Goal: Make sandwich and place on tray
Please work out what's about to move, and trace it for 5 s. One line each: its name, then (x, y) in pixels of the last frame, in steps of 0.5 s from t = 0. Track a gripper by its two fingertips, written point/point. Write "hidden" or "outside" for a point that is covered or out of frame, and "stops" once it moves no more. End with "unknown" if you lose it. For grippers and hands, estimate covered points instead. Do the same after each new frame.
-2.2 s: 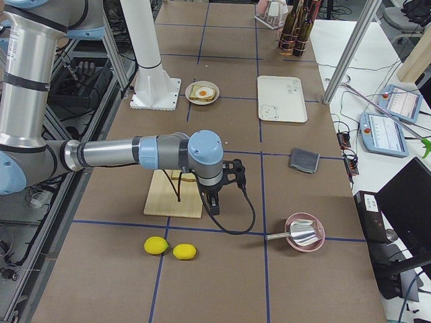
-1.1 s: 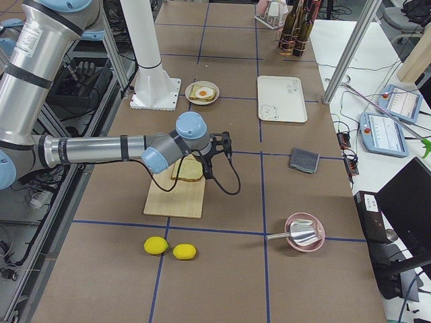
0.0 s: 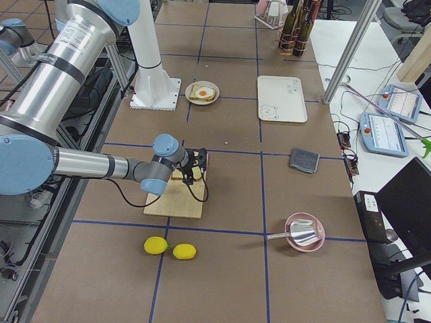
plain bread slice: (188, 169) (188, 169) (188, 169) (188, 169) (193, 145) (199, 118) (207, 97) (205, 94) (203, 90) stops
left gripper: (191, 185)/(190, 175) (189, 182)/(189, 174) (188, 179)/(188, 173) (187, 177)/(187, 172) (193, 151)/(193, 146) (200, 122)/(200, 117) (207, 101)/(207, 96) (204, 99)/(204, 93) (202, 96)/(202, 89) (212, 105)/(212, 98) (230, 121)/(231, 116)

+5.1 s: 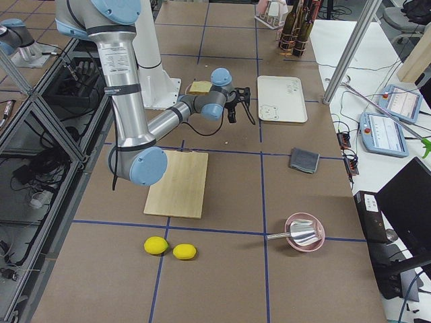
plain bread slice: (202, 88) (202, 88) (202, 88) (202, 88) (202, 88) (202, 88) (204, 89) (206, 89) (223, 86) (246, 80) (266, 76)
round white plate: (202, 94) (202, 94) (202, 94) (202, 94) (202, 94) (202, 94) (203, 94) (203, 95) (220, 91) (244, 85) (264, 81)
bread slice with fried egg: (203, 94) (203, 94) (203, 94) (203, 94) (203, 94) (203, 94) (204, 94) (205, 95) (222, 91) (246, 85) (266, 82)
left gripper: (232, 123)/(233, 118) (233, 161)/(233, 155) (233, 200)/(232, 192) (232, 221)/(231, 213) (229, 224)/(228, 215) (226, 227)/(224, 218) stops
right gripper: outside outside outside (229, 36)/(235, 32) (219, 59)/(222, 55) (209, 82)/(209, 78) (206, 83)/(206, 80) (205, 83)/(205, 81) (220, 79)/(220, 77) (243, 73)/(243, 71) (264, 69)/(264, 67)

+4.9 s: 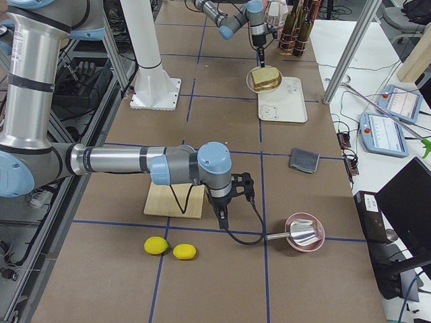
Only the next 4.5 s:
plain bread slice: (265, 75) (272, 82) (279, 88) (282, 92) stops
round white plate: (263, 80) (270, 87) (276, 93) (279, 97) stops
bread slice with fried egg: (265, 81) (271, 87) (278, 94) (281, 97) stops
right gripper: (263, 68)/(263, 66) (269, 73)/(269, 70) (276, 78)/(275, 75) (274, 71)/(274, 67) (261, 51)/(265, 44) (251, 30)/(257, 23) (245, 17)/(253, 10) outside outside outside

